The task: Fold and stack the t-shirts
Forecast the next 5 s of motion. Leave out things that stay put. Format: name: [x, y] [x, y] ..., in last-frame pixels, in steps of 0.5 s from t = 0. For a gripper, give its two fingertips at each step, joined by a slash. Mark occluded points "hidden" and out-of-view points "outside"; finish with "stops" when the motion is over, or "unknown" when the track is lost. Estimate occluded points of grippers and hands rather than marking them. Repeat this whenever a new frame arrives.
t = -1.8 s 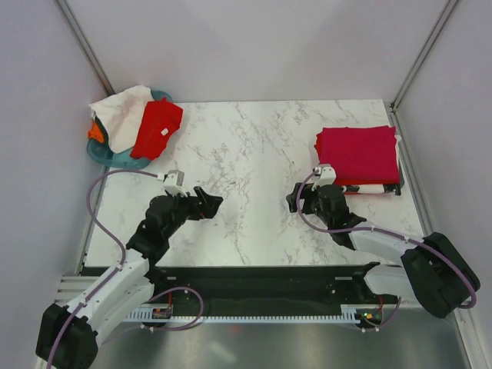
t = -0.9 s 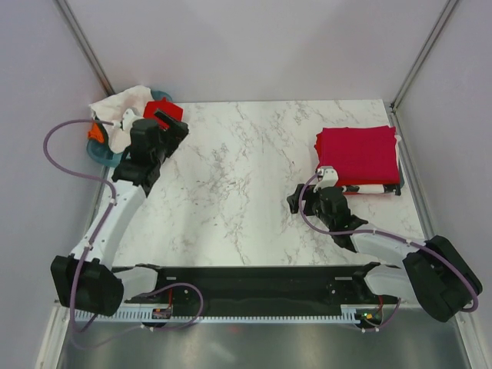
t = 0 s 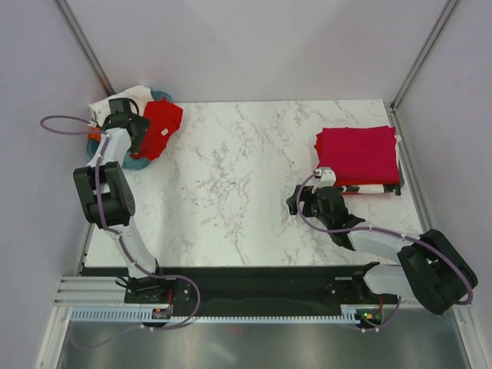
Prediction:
red t-shirt: [157, 128] [158, 128] [158, 125] [158, 111] [209, 124] [242, 169] [234, 190] [230, 193] [230, 193] [229, 193] [239, 195]
robot's left gripper: [140, 146]/[147, 127] [142, 151]/[147, 138] [146, 138]/[146, 138] [125, 75]/[125, 75] [200, 46]/[200, 46] [203, 113]/[203, 113] [164, 187]/[168, 177] [199, 197]/[212, 189] [206, 204]/[219, 199] [205, 207]/[218, 202] [215, 209]/[231, 206]
robot's right gripper: [287, 200]/[306, 199] [287, 200]/[306, 199] [287, 201]/[306, 200] [288, 200]/[307, 200] [288, 199]/[308, 198] [293, 194]/[313, 195] [297, 197]/[313, 197] [287, 203]/[297, 202] [270, 209]/[281, 205] [272, 209]/[273, 208] [299, 195]/[299, 195]

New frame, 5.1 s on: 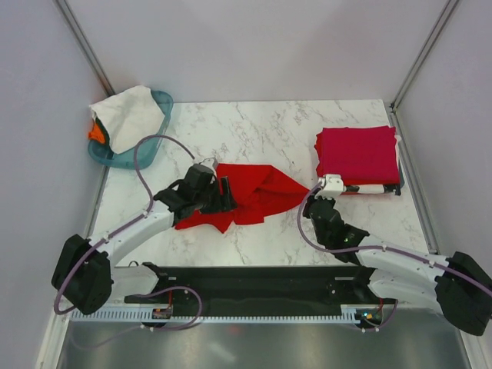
red t-shirt: [242, 195] [247, 196] [244, 191] [244, 180] [244, 168] [242, 161] [244, 177] [238, 193] [246, 202] [240, 194] [238, 191]
robot's left gripper: [220, 207]/[236, 205] [224, 217]/[225, 217] [174, 201]/[174, 201] [165, 179]/[165, 179] [140, 115]/[140, 115] [122, 102]/[122, 102] [112, 134]/[112, 134] [149, 125]/[149, 125] [173, 139]/[173, 139] [179, 130]/[192, 116] [183, 143]/[201, 126]
robot's right gripper: [308, 194]/[308, 194] [317, 194]/[317, 194] [340, 194]/[340, 194] [345, 197]/[345, 197] [349, 151]/[349, 151] [390, 129]/[390, 129] [418, 128]/[418, 128] [367, 109]/[367, 109] [310, 126]/[310, 126] [299, 106]/[316, 111] [297, 145]/[299, 145]

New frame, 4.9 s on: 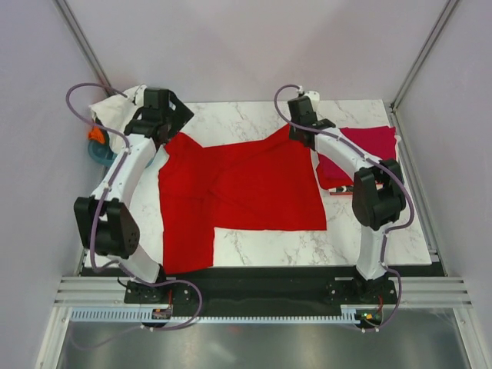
red t-shirt: [238, 191] [238, 191] [238, 191] [238, 191] [239, 190] [259, 180] [265, 178] [265, 178] [265, 178] [265, 178] [254, 172]
stack of folded shirts with magenta top: [358, 158] [358, 158] [370, 160] stops
robot's left gripper: [174, 132]/[190, 115] [189, 167]/[208, 152] [182, 185]/[202, 172] [179, 189]/[199, 176] [176, 186]/[198, 175] [176, 187]/[198, 176] [181, 213]/[201, 202] [187, 214]/[204, 203] [187, 208]/[201, 197] [186, 199]/[201, 188] [185, 210]/[201, 198]
robot's right gripper: [297, 133]/[301, 133] [312, 157]/[313, 157] [329, 160]/[335, 161] [312, 155]/[323, 157] [303, 151]/[313, 153] [325, 136]/[325, 136] [309, 143]/[323, 146] [294, 178]/[301, 178] [271, 178]/[271, 178] [241, 171]/[241, 171] [227, 161]/[227, 161]

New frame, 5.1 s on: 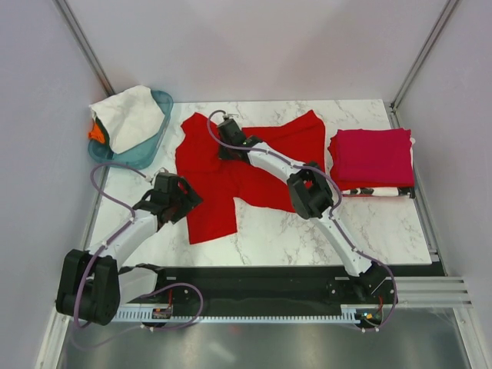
red t-shirt: [250, 170] [250, 165] [250, 165] [250, 165] [250, 165] [250, 165] [250, 165] [251, 166] [250, 164] [247, 153] [218, 156]
robot's left gripper: [186, 212]/[201, 199] [184, 223]/[199, 211] [181, 231]/[194, 220] [187, 231]/[193, 225] [191, 230]/[191, 230] [189, 217]/[189, 217] [185, 211]/[185, 211] [184, 211]/[184, 211] [182, 204]/[182, 204] [164, 157]/[164, 157] [78, 100]/[78, 100]
robot's right gripper: [223, 155]/[223, 155] [229, 152]/[238, 152] [248, 156]/[258, 156] [301, 186]/[308, 187] [316, 193]/[330, 200] [319, 207]/[327, 210] [320, 210]/[327, 213] [322, 214]/[327, 216] [323, 212]/[323, 212] [326, 159]/[326, 159] [366, 103]/[366, 103]

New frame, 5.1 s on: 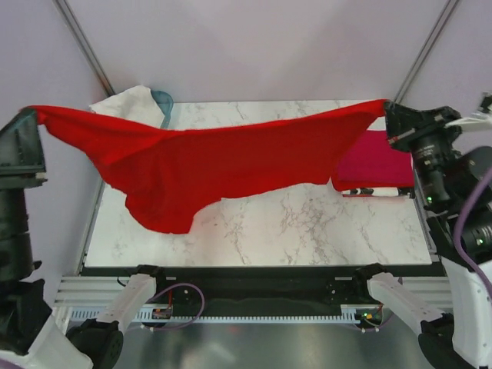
red t-shirt: [211, 157] [229, 174] [242, 96] [241, 88] [234, 129] [234, 152] [234, 161] [234, 160] [233, 155] [233, 150] [233, 147]
robot's left gripper: [30, 102]/[30, 102] [89, 36]/[89, 36] [126, 6]/[126, 6] [126, 24]/[126, 24] [154, 136]/[154, 136] [156, 177]/[156, 177] [160, 192]/[160, 192] [157, 186]/[157, 186] [157, 165]/[157, 165] [157, 139]/[157, 139] [165, 128]/[165, 128]
robot's right gripper: [387, 99]/[387, 99] [370, 84]/[370, 84] [350, 49]/[350, 49] [333, 72]/[333, 72] [321, 162]/[321, 162] [328, 179]/[328, 179] [324, 194]/[324, 194] [324, 199]/[324, 199] [321, 175]/[321, 175] [322, 165]/[322, 165] [324, 163]/[324, 163]

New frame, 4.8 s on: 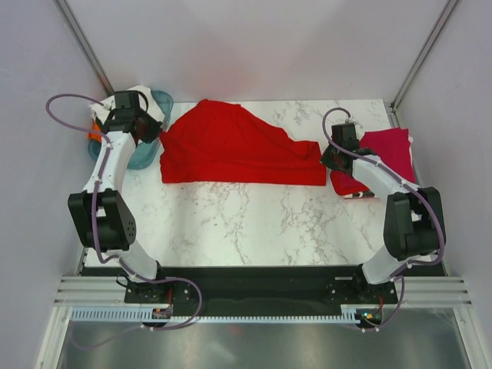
red t-shirt: [233, 148] [234, 147] [234, 147] [234, 146] [234, 146] [234, 146] [234, 146] [234, 146] [243, 154] [250, 163] [253, 168]
robot's left gripper: [161, 131]/[161, 131] [172, 121]/[172, 121] [179, 117]/[179, 117] [179, 113]/[179, 113] [168, 123]/[184, 106] [162, 163]/[176, 146] [166, 185]/[175, 168] [167, 185]/[175, 168] [168, 192]/[176, 176] [172, 197]/[179, 184] [178, 187]/[182, 178]
robot's right gripper: [324, 162]/[324, 162] [324, 162]/[324, 162] [323, 161]/[323, 161] [324, 159]/[324, 159] [316, 151]/[324, 155] [312, 182]/[318, 187] [312, 184]/[317, 190] [315, 181]/[315, 181] [318, 187]/[318, 187] [327, 216]/[327, 216] [328, 220]/[328, 220]

